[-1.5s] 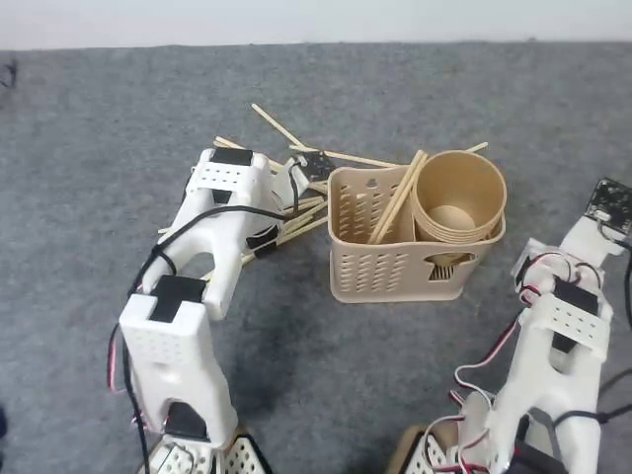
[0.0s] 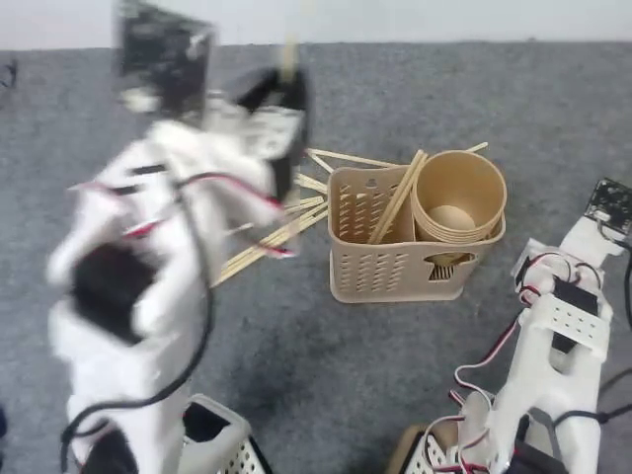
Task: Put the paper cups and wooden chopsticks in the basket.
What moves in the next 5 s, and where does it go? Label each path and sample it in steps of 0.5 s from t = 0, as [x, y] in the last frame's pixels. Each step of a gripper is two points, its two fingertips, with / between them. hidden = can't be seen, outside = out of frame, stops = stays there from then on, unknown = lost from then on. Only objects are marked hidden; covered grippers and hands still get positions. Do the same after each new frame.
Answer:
wooden chopstick: [280, 140] [319, 162] [357, 183] [395, 204] stops
wooden chopstick: [254, 248] [254, 248] [254, 248] [254, 248] [254, 248] [254, 244] [254, 240] [252, 232] [252, 231] [273, 77] [353, 104]
wooden chopstick: [257, 255] [257, 255] [257, 255] [257, 255] [257, 255] [257, 250] [257, 246] [256, 237] [256, 234] [278, 83] [267, 375]
left gripper: [298, 67]/[278, 69] [281, 116]/[258, 110] [264, 164]/[238, 151] [247, 212]/[217, 192] [257, 248]/[232, 223] [260, 260]/[240, 235] [259, 258]/[243, 234] [256, 248]/[246, 232] [255, 243]/[248, 232] [274, 101]/[262, 96] [360, 112]/[344, 110]

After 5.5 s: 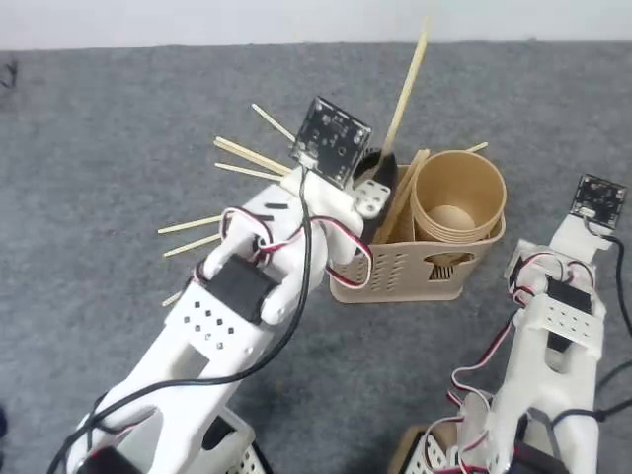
wooden chopstick: [391, 130] [391, 158] [392, 185] [392, 201] stops
wooden chopstick: [235, 257] [235, 257] [235, 257] [235, 257] [235, 257] [236, 257] [251, 248] [299, 192] [348, 137] [380, 126] [388, 182]
left gripper: [392, 153]/[377, 150] [324, 181]/[304, 170] [256, 209]/[231, 190] [221, 244]/[195, 219] [232, 279]/[210, 252] [239, 274]/[221, 252] [251, 255]/[243, 244] [302, 199]/[291, 190] [353, 142]/[340, 137] [359, 128]/[343, 121] [299, 175]/[277, 162]

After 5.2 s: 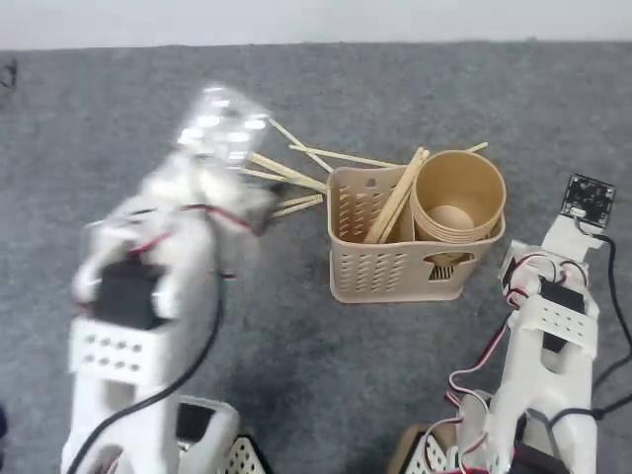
left gripper: [275, 194]/[251, 179] [174, 217]/[149, 215] [175, 275]/[150, 275] [179, 308]/[154, 309] [185, 308]/[160, 308] stops
right gripper: [527, 275]/[518, 271] [527, 275]/[518, 271] [527, 277]/[518, 273] [527, 277]/[518, 274] [527, 277]/[518, 274] [523, 281]/[514, 277] [513, 290]/[504, 287] [509, 285]/[500, 282] [508, 276]/[499, 273] stops

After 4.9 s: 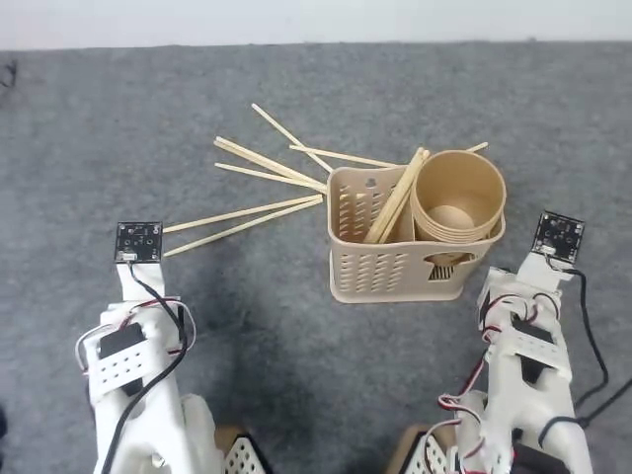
wooden chopstick: hidden hidden hidden hidden hidden hidden hidden hidden hidden [243, 175] [267, 193]

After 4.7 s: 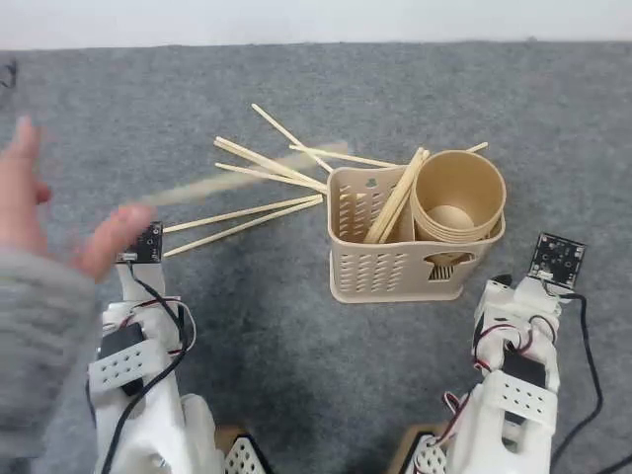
wooden chopstick: [395, 204] [395, 204] [395, 204] [395, 204] [395, 204] [395, 204] [395, 204] [394, 204] [387, 202] [371, 200] [371, 200]
wooden chopstick: [392, 201] [392, 201] [392, 201] [392, 201] [392, 201] [392, 201] [392, 201] [391, 201] [384, 199] [368, 198] [368, 198]
wooden chopstick: [243, 175] [283, 205] stops
wooden chopstick: [391, 204] [391, 204] [391, 204] [391, 204] [391, 204] [391, 204] [391, 204] [390, 204] [383, 202] [367, 200] [367, 200]
beige plastic basket: [412, 234] [412, 234] [412, 234] [412, 234] [412, 234] [412, 234] [412, 234] [410, 234] [404, 232] [386, 231] [386, 231]
stack of brown paper cups: [458, 200] [458, 200] [458, 200] [458, 200] [458, 200] [458, 200] [458, 200] [457, 200] [449, 199] [431, 199] [432, 199]
left gripper: [181, 307]/[161, 308] [181, 307]/[161, 308] [181, 307]/[161, 308] [181, 307]/[161, 308] [181, 307]/[161, 308] [181, 307]/[161, 308] [181, 307]/[161, 308] [181, 307]/[161, 308] [182, 305]/[162, 306] [185, 303]/[165, 304] [191, 300]/[171, 299]
right gripper: [510, 276]/[501, 276] [510, 276]/[501, 276] [510, 276]/[501, 276] [510, 276]/[501, 276] [510, 276]/[501, 276] [510, 276]/[501, 276] [509, 276]/[500, 276] [504, 275]/[495, 274] [481, 269]/[472, 268] [464, 268]/[455, 268] [497, 274]/[488, 273]

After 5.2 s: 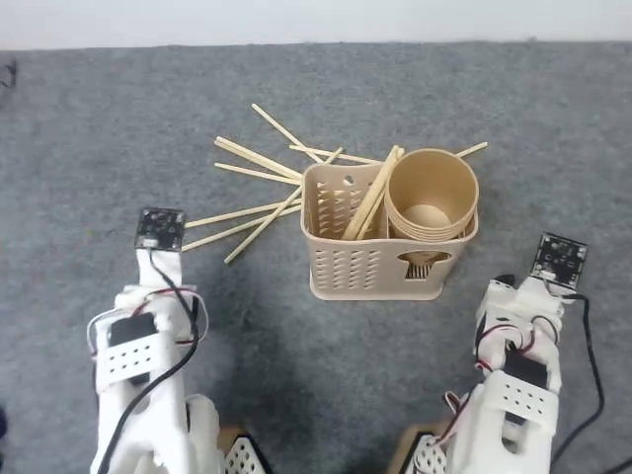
wooden chopstick: [283, 205] [283, 205] [283, 205] [283, 205] [283, 205] [281, 203] [278, 200] [281, 199] [269, 163] [282, 106] [314, 120]
left gripper: [196, 298]/[175, 296] [231, 262]/[207, 248] [250, 241]/[228, 221] [273, 234]/[252, 212] [279, 228]/[260, 206] [276, 220]/[262, 204] [273, 214]/[265, 205] [276, 213]/[268, 204] [265, 177]/[257, 169] [275, 125]/[265, 117] [318, 129]/[305, 121]
right gripper: [513, 276]/[505, 276] [523, 281]/[514, 279] stops

